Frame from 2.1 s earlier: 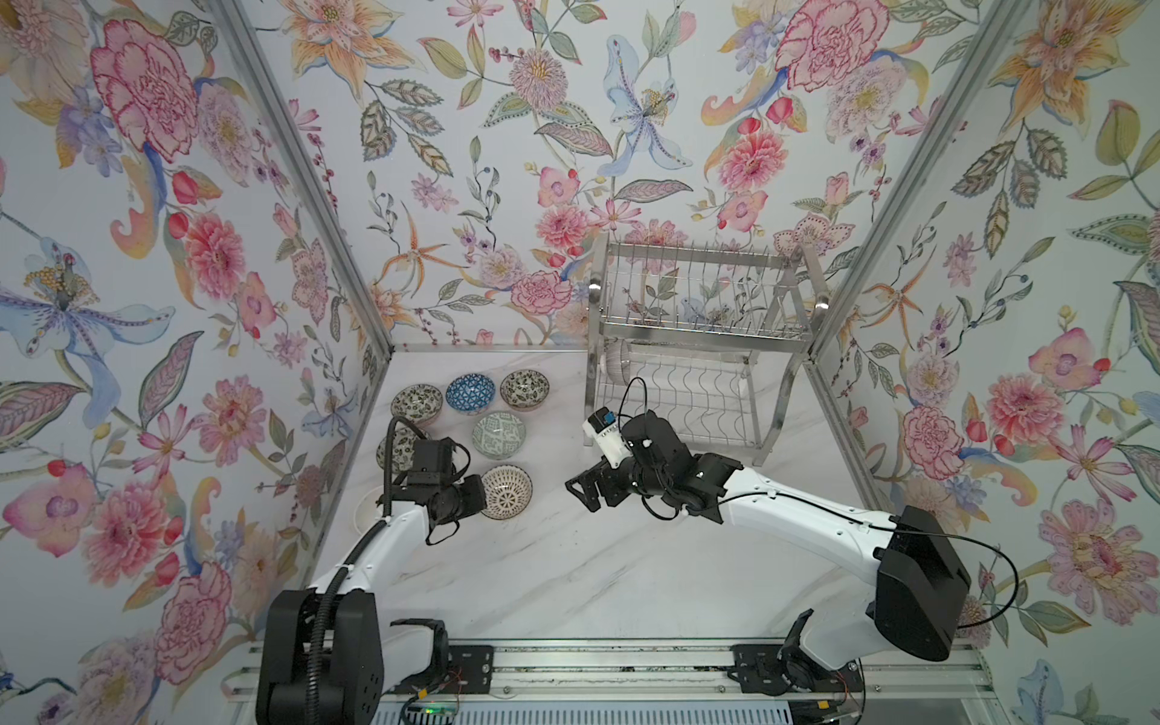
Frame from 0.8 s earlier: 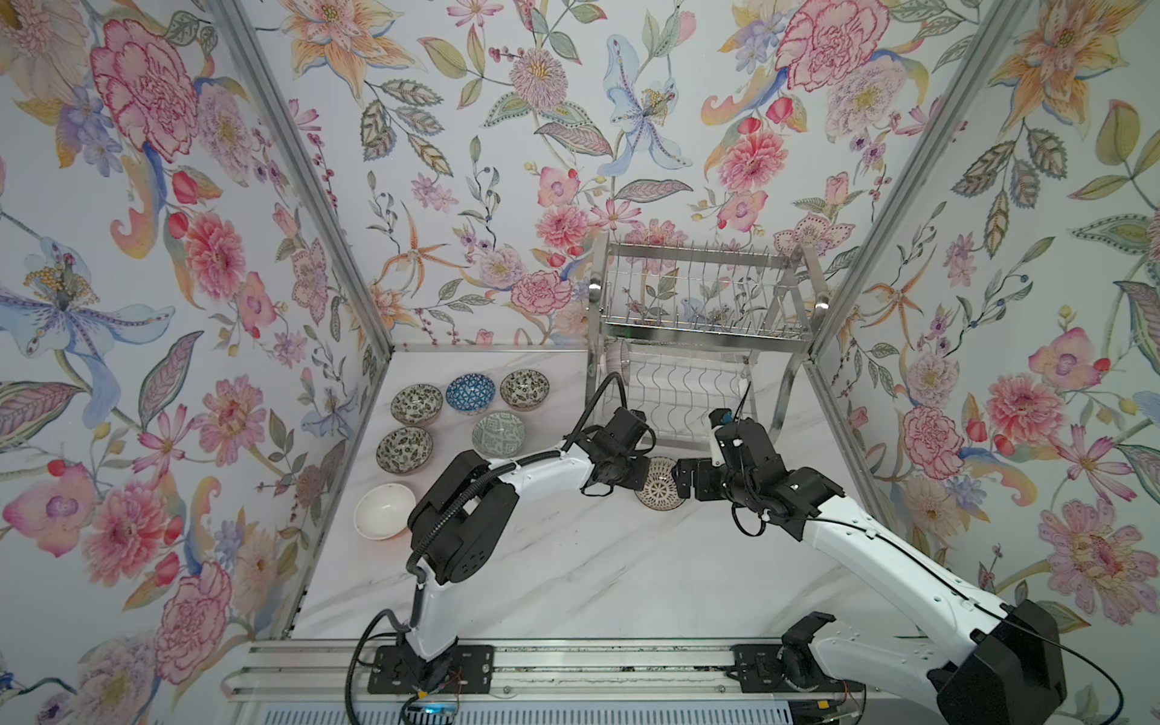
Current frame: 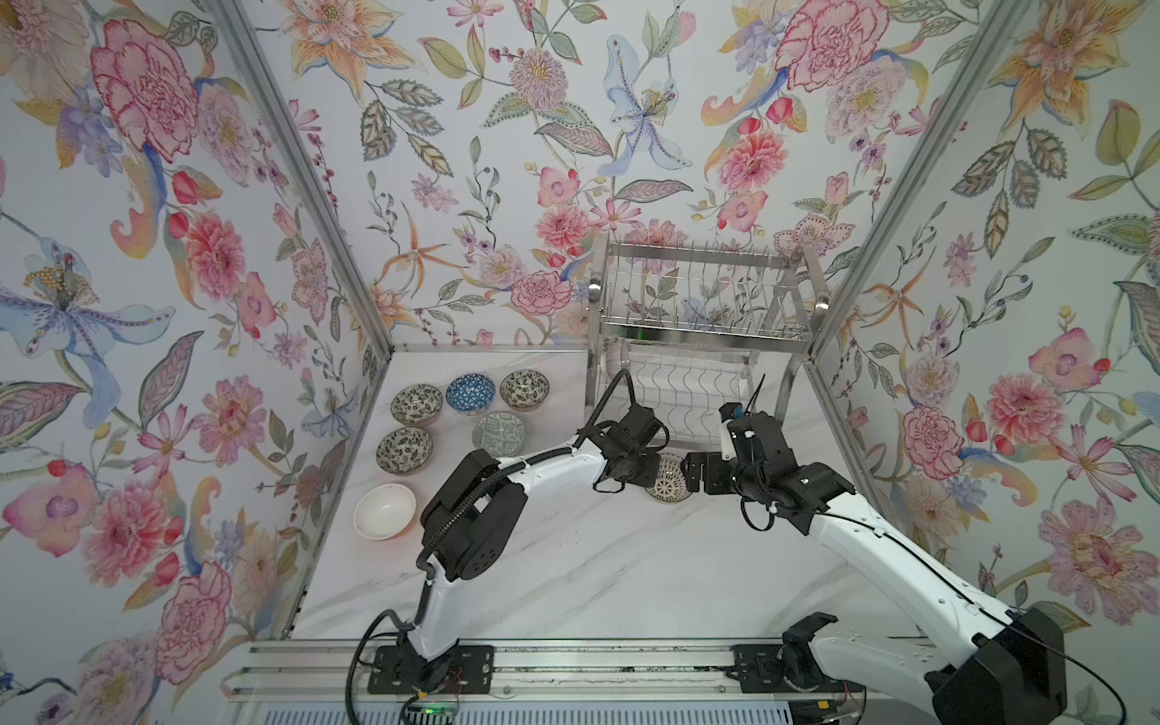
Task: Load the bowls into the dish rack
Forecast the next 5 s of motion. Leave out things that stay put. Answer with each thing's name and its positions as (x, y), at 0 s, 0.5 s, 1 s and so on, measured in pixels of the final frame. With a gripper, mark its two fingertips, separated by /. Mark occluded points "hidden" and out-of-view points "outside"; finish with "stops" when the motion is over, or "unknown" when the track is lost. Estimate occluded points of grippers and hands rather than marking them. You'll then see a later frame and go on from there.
brown and white patterned bowl: (665, 477) (665, 477) hidden hidden hidden (665, 459) (680, 440) (686, 419) (678, 409) (667, 402) (657, 389)
left gripper: (658, 473)/(649, 480) (627, 459)/(623, 488) (610, 468)/(603, 494) (609, 480)/(596, 504) (611, 482)/(596, 506) (631, 477)/(616, 502) (646, 465)/(630, 495) (640, 453)/(627, 484) (638, 453)/(624, 486) stops
right gripper: (681, 462)/(689, 491) (678, 475)/(685, 504) (650, 483)/(659, 509) (633, 478)/(642, 502) (634, 478)/(640, 489) (638, 453)/(643, 464) (658, 432)/(663, 441) (666, 409)/(670, 417) (660, 398)/(663, 406) (651, 391)/(654, 398) (644, 378)/(647, 386)

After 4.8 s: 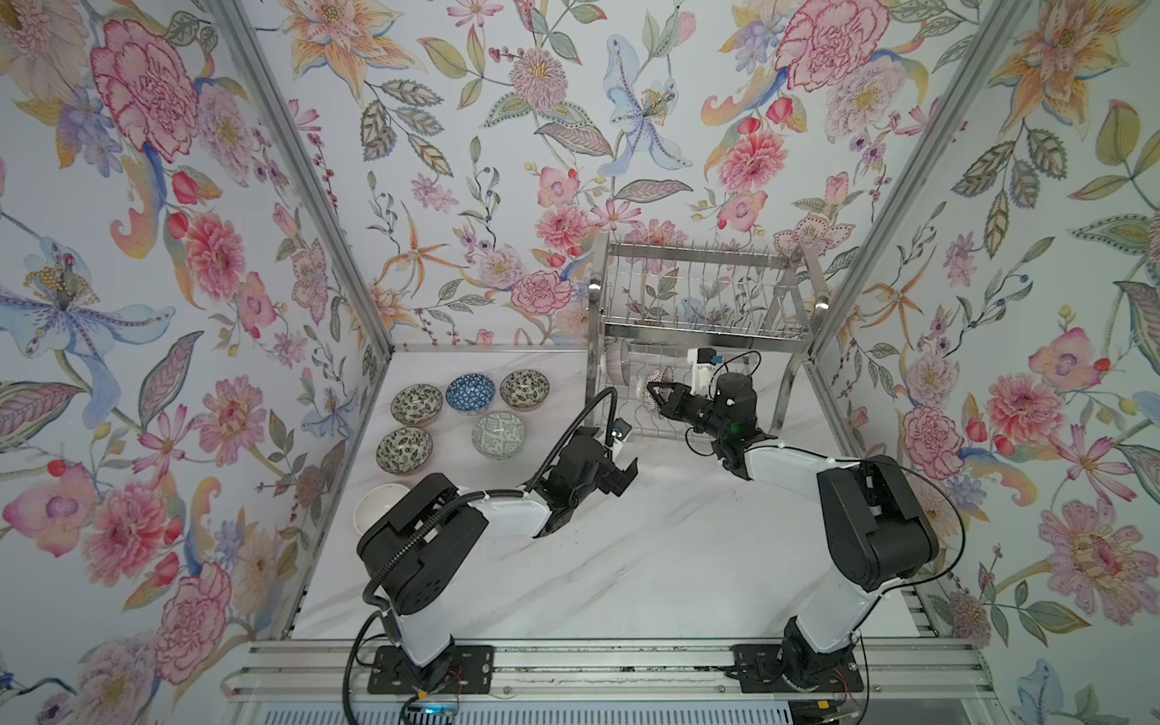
brown and white patterned bowl: (662, 395) (650, 379) (642, 369) (640, 367) stops
right gripper: (645, 384)/(649, 391) (642, 370)/(644, 377) (639, 359)/(641, 366) (636, 355)/(638, 362) (634, 351)/(635, 357) (633, 351)/(634, 356) (630, 353)/(632, 358) (626, 353)/(628, 360) (622, 354)/(628, 367) (622, 357)/(630, 372) (622, 360)/(633, 377)

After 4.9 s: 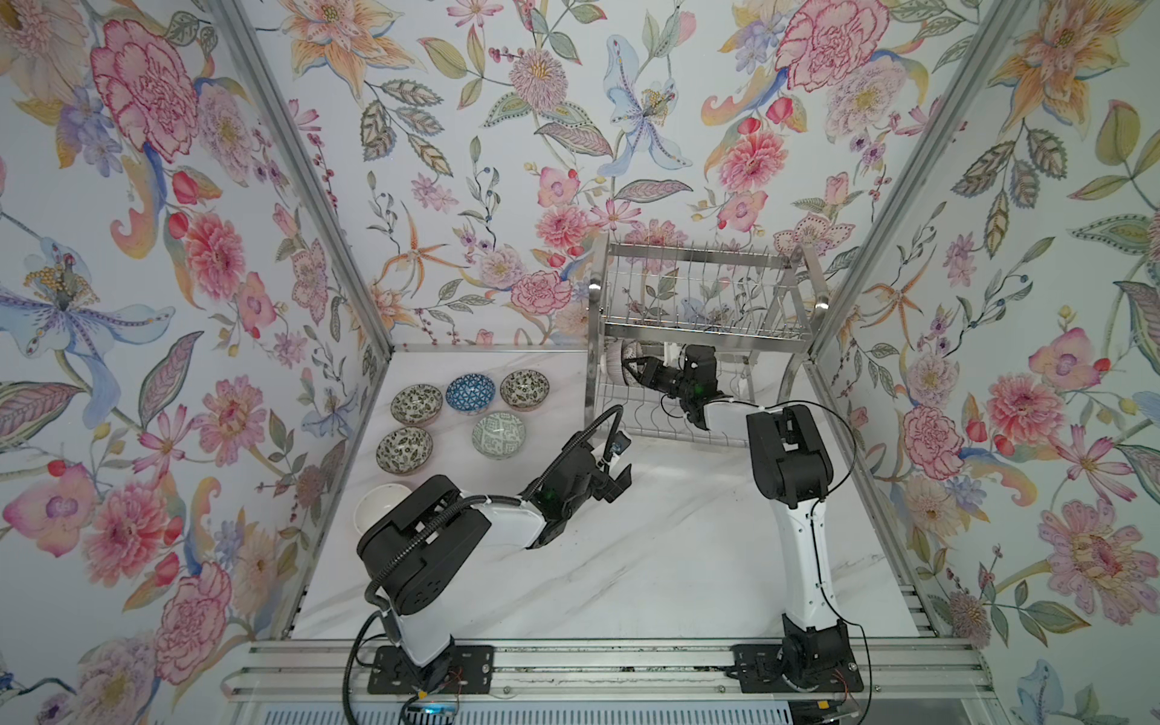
left gripper: (633, 464)/(616, 497) (633, 464)/(616, 497) (631, 462)/(615, 497) (628, 459)/(613, 494) (620, 454)/(608, 491) (602, 449)/(591, 484) (529, 445)/(517, 475) (466, 460)/(458, 492) (448, 470)/(435, 502) (435, 480)/(417, 506) (430, 488)/(410, 506)
right gripper: (622, 359)/(633, 375) (625, 366)/(636, 382) (638, 373)/(651, 392) (654, 395)/(668, 419) (659, 414)/(673, 444) (644, 429)/(660, 463) (594, 449)/(616, 483) (539, 466)/(564, 498) stops

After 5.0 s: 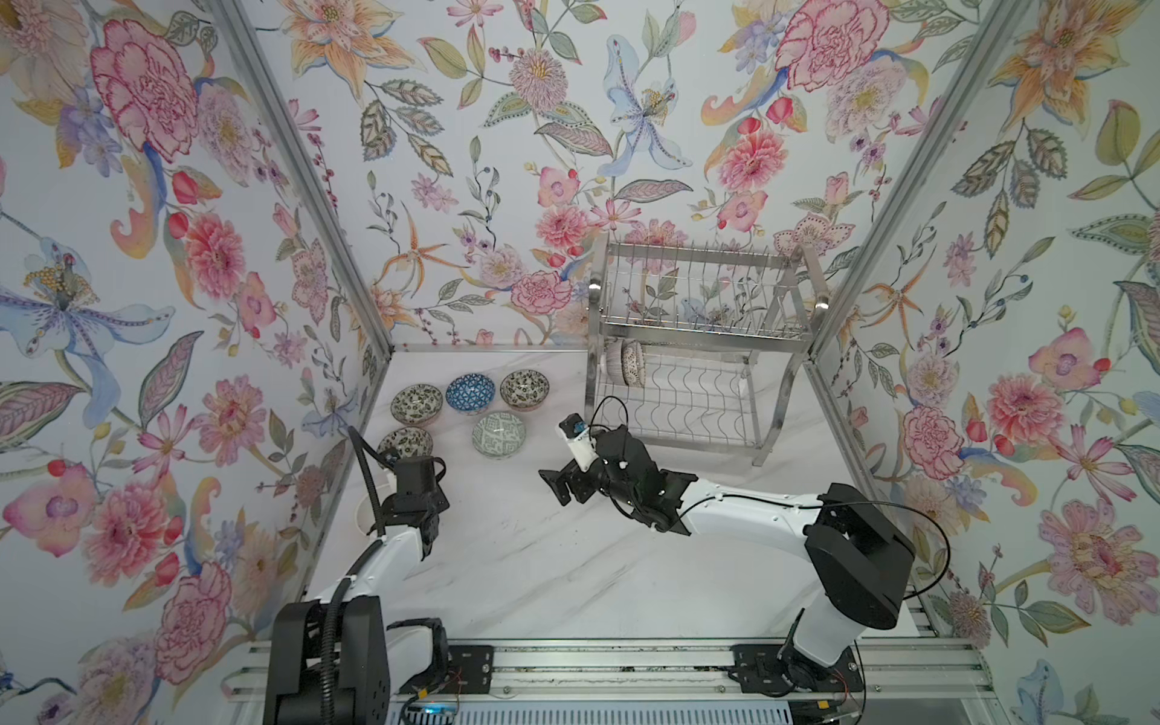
orange bowl with white interior: (384, 511) (384, 511) (388, 509) hidden hidden hidden hidden hidden hidden (600, 471) (600, 471)
left gripper: (430, 488)/(410, 506) (419, 498)/(408, 504) (423, 496)/(412, 501) (450, 494)/(440, 500) (514, 484)/(506, 492) (586, 485)/(579, 491) (623, 486)/(616, 492) (633, 485)/(623, 491) (624, 471)/(614, 485) (587, 447)/(583, 477) (558, 477)/(549, 506)
right gripper: (538, 471)/(564, 504) (540, 471)/(565, 504) (549, 463)/(573, 497) (564, 455)/(586, 490) (594, 453)/(613, 491) (628, 460)/(645, 498) (663, 462)/(675, 500) (673, 465)/(683, 502) (672, 465)/(682, 501) (656, 456)/(667, 489) (608, 447)/(618, 476)

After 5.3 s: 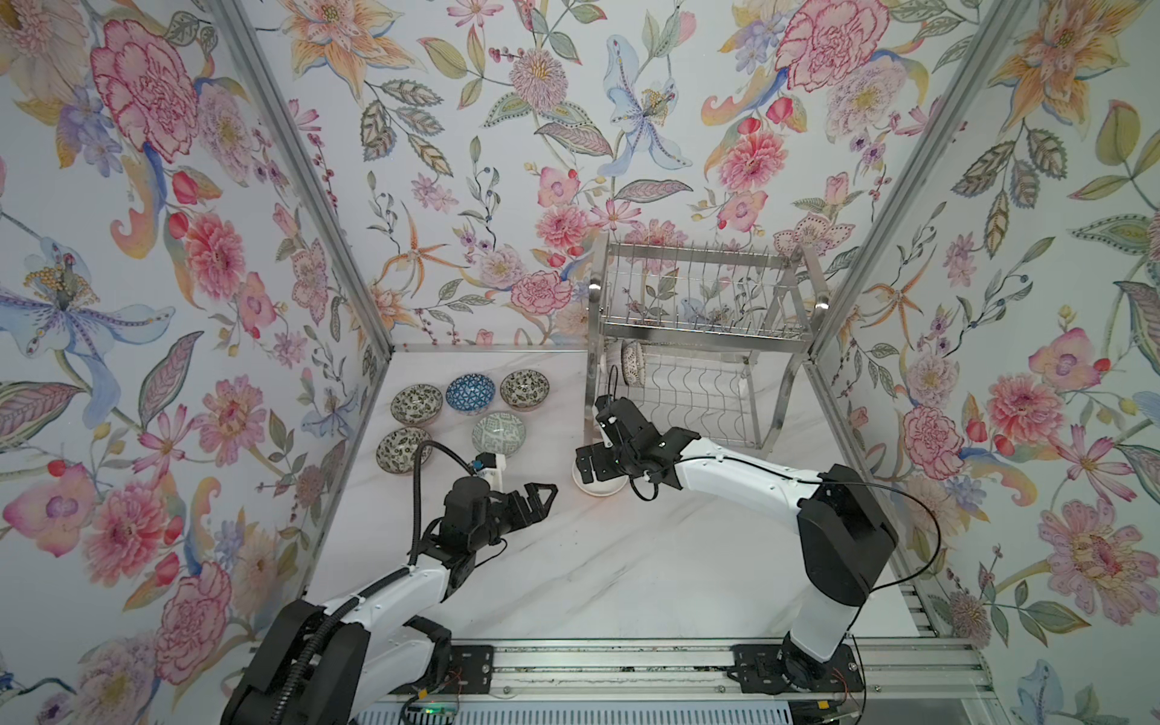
orange bowl with white interior: (600, 471) (600, 471) (600, 471) (600, 471) (600, 471) (602, 471) (615, 465) (644, 447) (668, 431) (676, 412) (668, 397)
left gripper: (556, 488)/(544, 515) (547, 498)/(535, 526) (548, 493)/(536, 520) (549, 488)/(536, 515) (549, 488)/(536, 515) (552, 486)/(539, 513) (573, 479)/(560, 504) (608, 465)/(593, 489) (637, 454)/(621, 477) (651, 449)/(635, 472) (651, 452)/(636, 476)
right gripper: (576, 455)/(585, 482) (565, 468)/(575, 495) (566, 468)/(576, 494) (567, 468)/(578, 493) (566, 476)/(574, 494) (570, 479)/(575, 490) (587, 472)/(593, 482) (626, 445)/(631, 454) (656, 421)/(662, 428) (666, 399)/(672, 407) (662, 380)/(667, 388)

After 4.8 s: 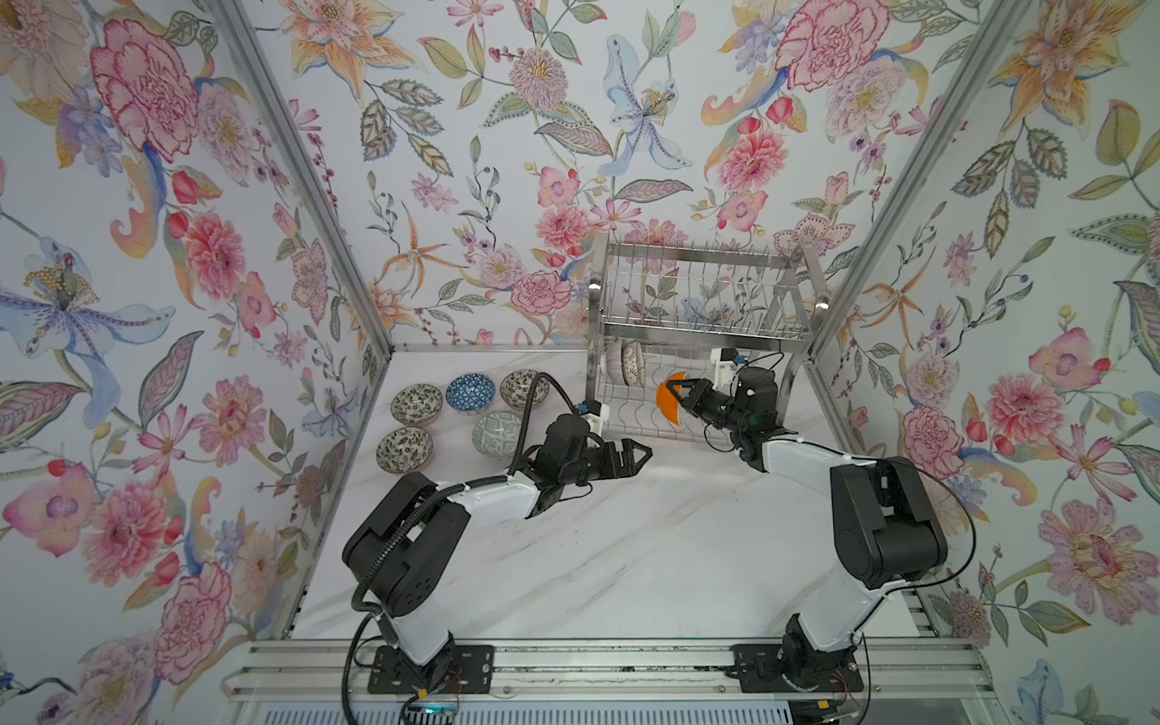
orange bowl with white interior: (672, 399) (662, 389) (655, 372) (650, 362) stops
left gripper: (652, 451)/(636, 475) (650, 453)/(636, 477) (649, 453)/(635, 477) (651, 443)/(637, 469) (655, 422)/(641, 451) (648, 411)/(639, 442) stops
right gripper: (665, 382)/(671, 390) (658, 372)/(661, 379) (653, 353)/(656, 361) (649, 343)/(651, 350) (647, 343)/(649, 350) (647, 344)/(649, 351) (647, 347)/(649, 353) (647, 348)/(651, 357) (643, 352)/(651, 364) (642, 356)/(652, 370) (643, 361)/(654, 376)

